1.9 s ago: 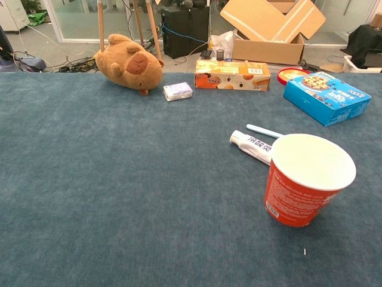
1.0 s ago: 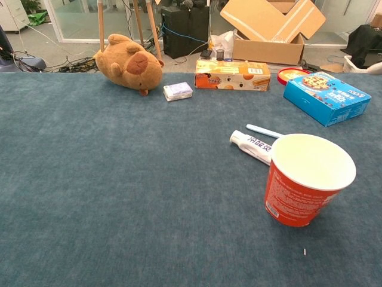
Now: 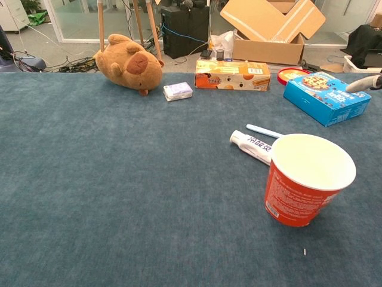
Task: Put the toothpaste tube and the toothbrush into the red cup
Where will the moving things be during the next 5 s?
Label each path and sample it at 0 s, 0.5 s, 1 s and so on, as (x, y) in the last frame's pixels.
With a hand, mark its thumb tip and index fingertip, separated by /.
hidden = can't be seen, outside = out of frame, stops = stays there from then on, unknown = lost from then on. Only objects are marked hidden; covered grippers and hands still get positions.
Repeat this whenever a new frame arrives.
red paper cup: (307, 179) (307, 179) (307, 179) (307, 179) (307, 179) (302, 182) (294, 187) (285, 194) (278, 198) stops
right robot hand: (381, 164)/(346, 90) (381, 212)/(353, 142) (381, 220)/(335, 153) (372, 217)/(326, 153) (363, 219)/(319, 160) (355, 230)/(310, 168) (346, 241)/(300, 176) (337, 251)/(290, 184) (336, 253)/(285, 185) (344, 245)/(288, 174) (376, 208)/(307, 131)

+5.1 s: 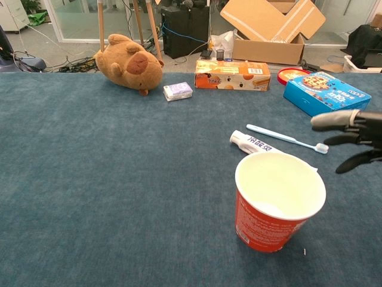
white toothpaste tube: (272, 155) (272, 155) (272, 155) (272, 155) (272, 155) (276, 152) (279, 147) stops
right robot hand: (381, 200)/(311, 122) (357, 136)/(314, 64) (303, 138)/(286, 79) (269, 149)/(260, 97) (266, 156)/(252, 107) (277, 151)/(263, 104) (276, 152)/(264, 105) (272, 158)/(251, 121) (272, 158)/(256, 134) (268, 158)/(253, 143) (266, 158)/(254, 144)

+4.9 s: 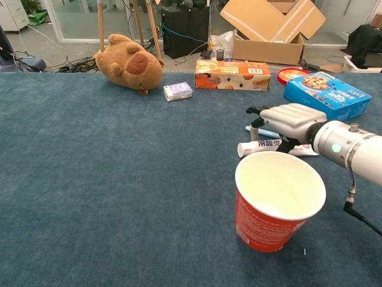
white toothpaste tube: (279, 148) (276, 147) (269, 136) (251, 110) (252, 88) (251, 61) (269, 56) (297, 70) (311, 91) (308, 127) (290, 151)
right robot hand: (267, 158)/(254, 144) (261, 156)/(252, 142) (252, 138)/(250, 123) (254, 105)/(250, 88) (256, 81)/(252, 61) (264, 41)/(256, 22) (286, 30)/(274, 10) (315, 46)/(298, 25) (328, 77)/(305, 57) (319, 117)/(298, 102) (298, 144)/(281, 129)

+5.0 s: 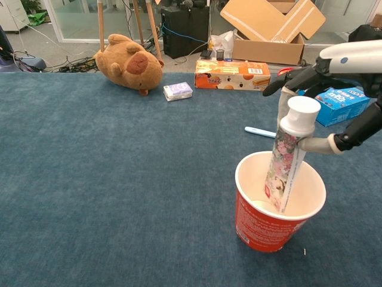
red paper cup: (277, 199) (277, 199) (277, 200) (276, 200) (276, 200) (276, 200) (264, 198) (267, 199) (275, 200) stops
white toothpaste tube: (290, 151) (274, 165) (266, 178) (261, 184) (257, 183) (258, 184) (239, 187) (240, 187) (249, 187) stops
right robot hand: (298, 144)/(281, 129) (280, 157)/(265, 141) (271, 172)/(257, 156) (266, 182)/(252, 166) (263, 184)/(250, 167) (263, 186)/(250, 168) (266, 188)/(244, 163) (284, 190)/(255, 160) (307, 191)/(277, 161) (306, 188)/(275, 158) (303, 154)/(273, 123)

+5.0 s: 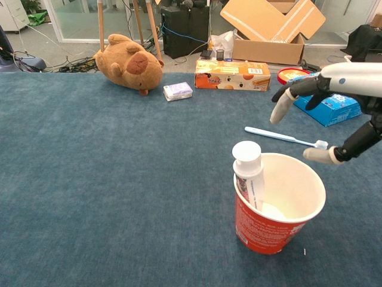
right robot hand: (303, 154)/(273, 123) (305, 126)/(286, 98) (308, 110)/(296, 83) (307, 112)/(299, 89) (298, 120)/(294, 101) (286, 133)/(285, 119) (276, 134)/(276, 124) (271, 135)/(272, 126) (275, 136)/(276, 128) (279, 137)/(280, 130) (281, 138)/(281, 130)

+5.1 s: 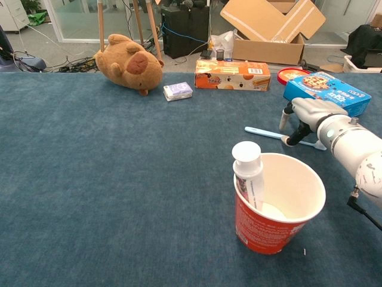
right robot hand: (281, 138)/(281, 130) (285, 139)/(278, 108) (283, 139)/(277, 107) (284, 134)/(278, 100) (280, 132)/(275, 109) (271, 136)/(268, 124) (266, 137)/(264, 127) (263, 136)/(263, 128) (262, 136)/(263, 129) (263, 136)/(265, 130) (264, 133)/(266, 127)

